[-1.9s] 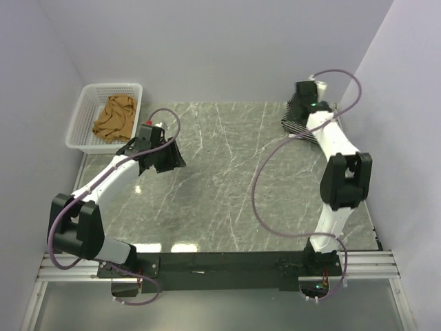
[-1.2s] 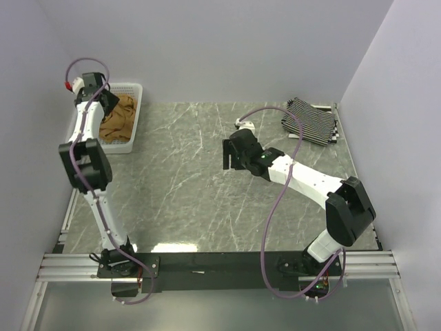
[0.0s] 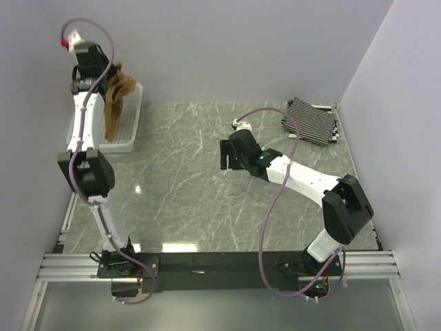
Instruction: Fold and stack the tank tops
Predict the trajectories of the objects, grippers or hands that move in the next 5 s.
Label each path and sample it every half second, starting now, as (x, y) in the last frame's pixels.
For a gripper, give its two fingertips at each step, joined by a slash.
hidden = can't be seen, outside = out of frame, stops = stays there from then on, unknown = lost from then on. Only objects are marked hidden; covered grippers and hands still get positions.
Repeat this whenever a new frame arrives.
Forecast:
brown tank top: (117, 97) (172, 82) (172, 108) (168, 136) (169, 164) (211, 193) (220, 200) stops
robot's left gripper: (113, 64)/(113, 64) (141, 40)/(141, 40) (182, 124)/(191, 118) (173, 151)/(183, 145) (192, 165)/(192, 165) (202, 190)/(212, 187) (181, 184)/(185, 182) (184, 172)/(190, 169) (177, 178)/(183, 175) (178, 178)/(179, 178) (178, 177)/(178, 177)
robot's right gripper: (222, 162)/(238, 160) (237, 143)/(255, 143) (228, 157)/(246, 157) (227, 165)/(244, 165) (237, 166)/(254, 167) (240, 170)/(257, 171) (250, 196)/(266, 197) (256, 190)/(256, 190) (256, 147)/(259, 147) (204, 183)/(211, 181) (193, 183)/(201, 181)

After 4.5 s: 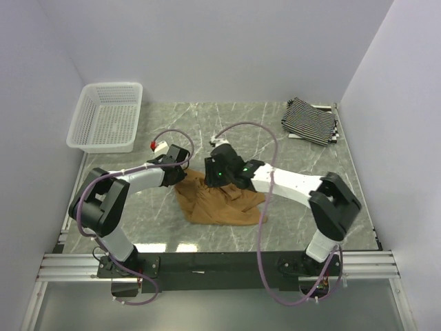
brown tank top: (220, 200) (219, 199) (218, 197) (221, 174) (230, 144) (255, 140) (253, 158) (243, 166) stops
robot's left gripper: (178, 178)/(179, 178) (178, 177)/(178, 177) (179, 175)/(179, 175) (162, 173)/(162, 173) (144, 128)/(144, 128) (188, 169)/(188, 169) (181, 188)/(189, 180) (226, 155)/(235, 154) (264, 167)/(272, 169) (272, 156)/(281, 160) (276, 162)/(284, 166)
robot's right gripper: (206, 182)/(213, 180) (194, 183)/(202, 181) (206, 178)/(206, 178) (255, 121)/(255, 121) (283, 75)/(283, 75) (300, 80)/(300, 80) (219, 124)/(228, 124) (307, 111)/(316, 118) (310, 147)/(317, 154) stops

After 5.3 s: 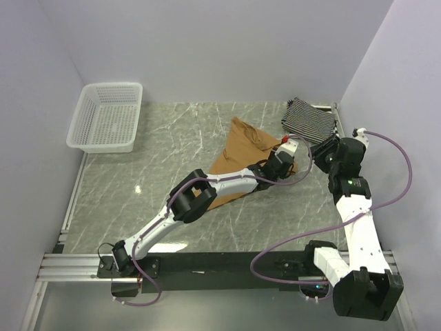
brown tank top: (243, 166) (243, 166) (234, 165) (220, 164) stops
robot's left gripper: (276, 163)/(284, 167) (279, 163)/(279, 163) (224, 122)/(224, 122) (150, 163)/(150, 163) (152, 166)/(152, 166) (155, 170)/(155, 170) (156, 174)/(156, 174) (159, 185)/(159, 185) (152, 178)/(152, 178) (151, 178)/(151, 178) (159, 188)/(159, 188)
robot's right gripper: (310, 148)/(317, 154) (309, 150)/(315, 156) (289, 156)/(296, 161) (247, 179)/(255, 182) (257, 156)/(257, 156) (252, 174)/(261, 175) (262, 168)/(262, 168) (266, 134)/(269, 135) (253, 171)/(262, 172) (255, 177)/(258, 177) (267, 140)/(267, 140)

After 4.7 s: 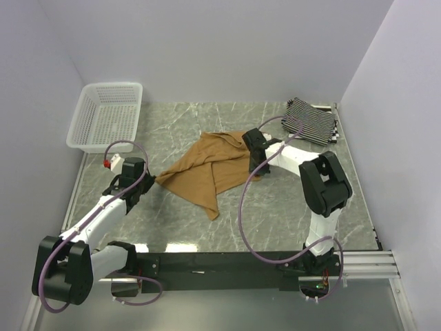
brown tank top: (221, 167) (223, 164) (225, 162) (225, 162) (224, 162) (223, 164) (224, 166) (226, 167) (227, 168) (228, 164) (236, 157)
robot's left gripper: (152, 178)/(152, 178) (167, 198)/(167, 198) (164, 198)/(164, 198) (163, 196)/(163, 196) (161, 196)/(161, 196) (160, 197)/(160, 197) (160, 196)/(165, 191) (167, 203)/(172, 199) (172, 208)/(178, 204) (180, 206)/(180, 206) (162, 142)/(162, 142)
robot's right gripper: (258, 175)/(258, 175) (268, 122)/(270, 122) (272, 158)/(280, 159) (261, 189)/(268, 190) (259, 188)/(267, 190) (261, 194)/(266, 195) (272, 192)/(272, 192) (280, 189)/(280, 189) (280, 189)/(280, 189) (279, 188)/(279, 188) (303, 127)/(303, 127)

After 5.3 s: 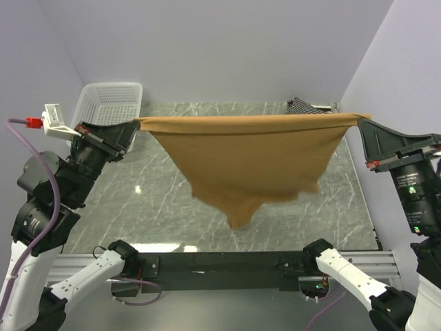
brown tank top: (248, 160) (225, 137) (218, 126) (220, 157) (220, 166) (223, 172) (223, 172) (223, 172) (223, 172) (223, 172) (226, 174)
robot's left gripper: (138, 120)/(138, 120) (165, 79)/(165, 79) (150, 68)/(150, 68) (167, 199)/(167, 199) (166, 202)/(166, 202) (162, 206)/(167, 200) (160, 173)/(167, 168) (136, 128)/(143, 123) (138, 135)/(145, 130) (144, 144)/(150, 139) (168, 174)/(174, 168)
robot's right gripper: (358, 113)/(358, 113) (287, 87)/(287, 87) (283, 78)/(283, 78) (272, 205)/(272, 205) (275, 206)/(275, 206) (275, 213)/(283, 218) (239, 208)/(246, 209) (171, 219)/(176, 218) (168, 219)/(173, 218) (171, 222)/(171, 222) (203, 232)/(203, 232)

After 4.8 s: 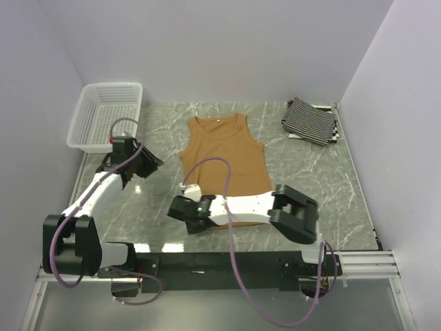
brown tank top: (225, 173) (227, 175) (228, 175) (224, 177) (212, 181) (214, 181) (218, 181) stops
robot's left gripper: (157, 168)/(163, 162) (176, 173)/(182, 168) (178, 165)/(181, 162) (177, 162)/(177, 162) (160, 160)/(160, 160) (168, 148)/(168, 148) (190, 148)/(190, 148) (197, 150)/(197, 150) (200, 153)/(200, 153) (200, 146)/(207, 143) (186, 141)/(186, 141)
robot's right gripper: (195, 229)/(195, 229) (199, 232)/(199, 232) (197, 234)/(197, 234) (191, 236)/(191, 236) (169, 239)/(169, 239) (186, 230)/(186, 230) (205, 230)/(205, 230) (215, 232)/(215, 232) (220, 234)/(220, 234) (222, 231)/(226, 231) (201, 223)/(205, 222)

